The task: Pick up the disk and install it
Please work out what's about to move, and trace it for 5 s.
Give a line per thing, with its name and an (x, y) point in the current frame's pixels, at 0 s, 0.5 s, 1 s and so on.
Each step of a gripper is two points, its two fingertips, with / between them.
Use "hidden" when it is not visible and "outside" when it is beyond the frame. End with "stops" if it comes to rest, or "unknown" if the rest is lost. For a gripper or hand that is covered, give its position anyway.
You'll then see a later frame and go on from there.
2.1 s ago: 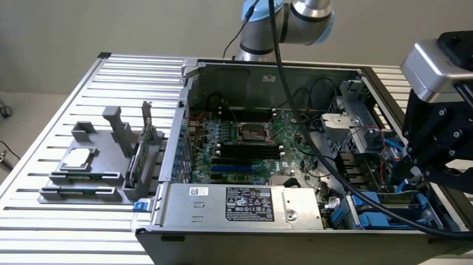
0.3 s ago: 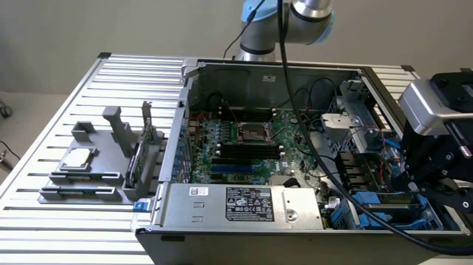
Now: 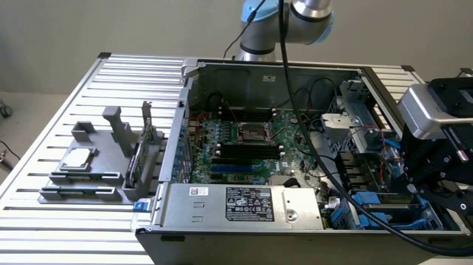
gripper: (400, 193)/(401, 193) (398, 195)/(399, 195) (397, 197)/(397, 197) (395, 199)/(395, 199) (393, 201)/(393, 201) (391, 203)/(391, 203) (395, 198)/(395, 198) (402, 192)/(402, 193) stops

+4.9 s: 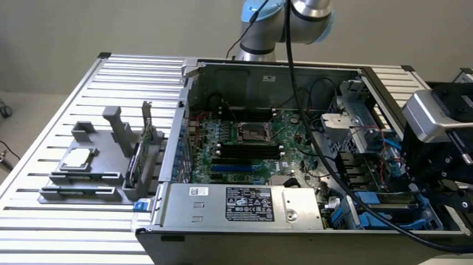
gripper: (402, 192)/(402, 192) (400, 189)/(404, 195) (399, 185)/(406, 200) (401, 185)/(407, 199) (405, 183)/(409, 198) (409, 181)/(412, 196) (413, 179)/(416, 194) (417, 178)/(419, 192) (421, 176)/(422, 190) (425, 175)/(424, 189) (428, 176)/(425, 189)

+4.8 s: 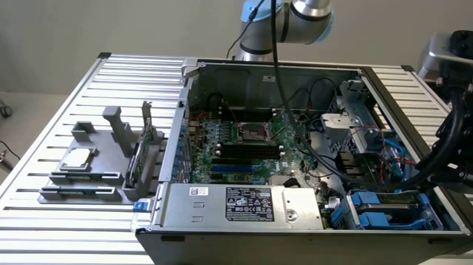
gripper: (427, 175)/(425, 189) (429, 177)/(426, 189) (432, 178)/(427, 190) (434, 179)/(427, 190) (436, 181)/(428, 191) (439, 182)/(429, 191) (441, 184)/(429, 192) (443, 186)/(430, 193) (444, 189)/(429, 194) (444, 191)/(429, 195) (444, 195)/(427, 197)

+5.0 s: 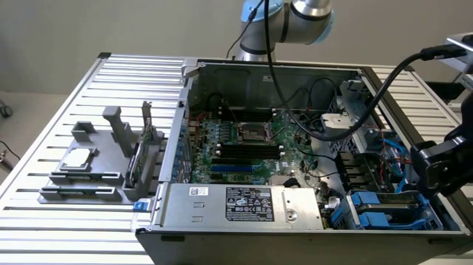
gripper: (444, 195)/(427, 197) (444, 198)/(426, 199) (444, 201)/(426, 200) (444, 203)/(425, 201) (444, 205)/(424, 203) (444, 208)/(424, 204) (444, 209)/(423, 204) (444, 211)/(423, 205) (443, 213)/(422, 205) (440, 210)/(420, 202) (436, 205)/(416, 196)

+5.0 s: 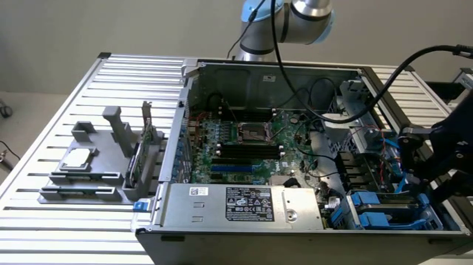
gripper: (436, 205)/(416, 196) (431, 199)/(413, 190) (428, 196)/(410, 187) (426, 195)/(409, 185) (423, 194)/(407, 183) (422, 193)/(407, 182) (423, 193)/(408, 182) (425, 195)/(410, 184) stops

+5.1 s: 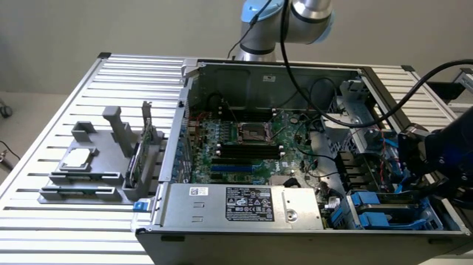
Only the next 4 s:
gripper: (424, 198)/(410, 186) (424, 198)/(410, 186) (420, 195)/(413, 189) (419, 194)/(414, 189) (414, 191)/(410, 187) (409, 189)/(405, 185) stops

